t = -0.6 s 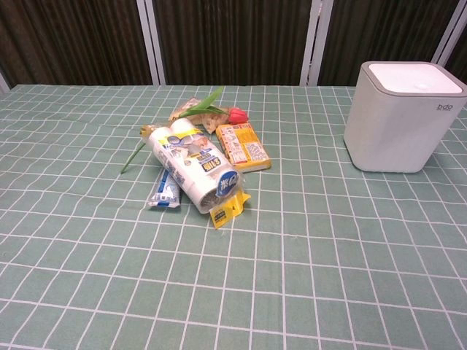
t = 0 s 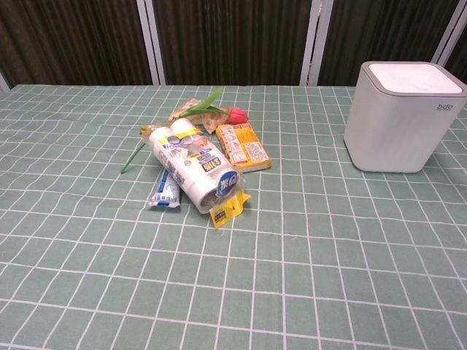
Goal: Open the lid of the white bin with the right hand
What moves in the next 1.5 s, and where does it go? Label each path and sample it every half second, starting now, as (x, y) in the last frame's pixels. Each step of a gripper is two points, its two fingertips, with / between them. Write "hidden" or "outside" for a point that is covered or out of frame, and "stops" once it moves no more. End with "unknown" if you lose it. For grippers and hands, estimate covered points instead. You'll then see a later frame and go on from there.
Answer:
white bin lid: (414, 78) (414, 78) (414, 79) (410, 46)
black robot gripper: outside (428, 82)/(460, 147) (416, 88)/(449, 155) outside

